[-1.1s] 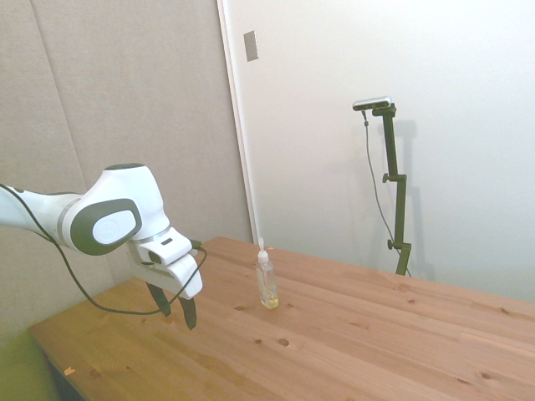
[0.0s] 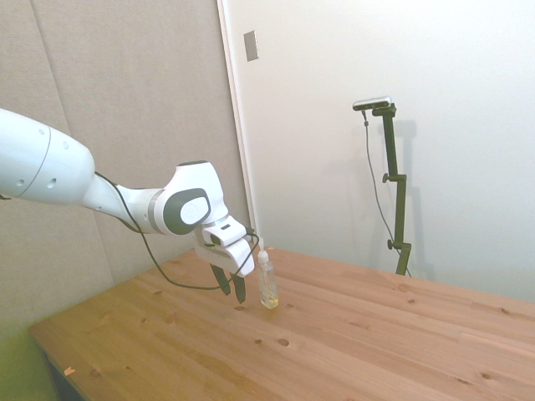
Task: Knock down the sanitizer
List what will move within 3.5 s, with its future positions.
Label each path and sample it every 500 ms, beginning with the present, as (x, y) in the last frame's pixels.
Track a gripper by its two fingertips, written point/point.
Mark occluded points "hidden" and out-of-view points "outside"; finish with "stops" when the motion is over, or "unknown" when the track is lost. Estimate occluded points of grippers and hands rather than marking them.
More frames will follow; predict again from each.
clear sanitizer pump bottle: (267, 279) (268, 279) (270, 278) (306, 287) stops
robot gripper: (227, 295)/(242, 303) (242, 294)/(249, 298) (257, 283)/(259, 284) (281, 278)/(283, 279) (283, 275)/(288, 277) (286, 271)/(293, 275) (279, 270)/(289, 276) (256, 273)/(273, 282)

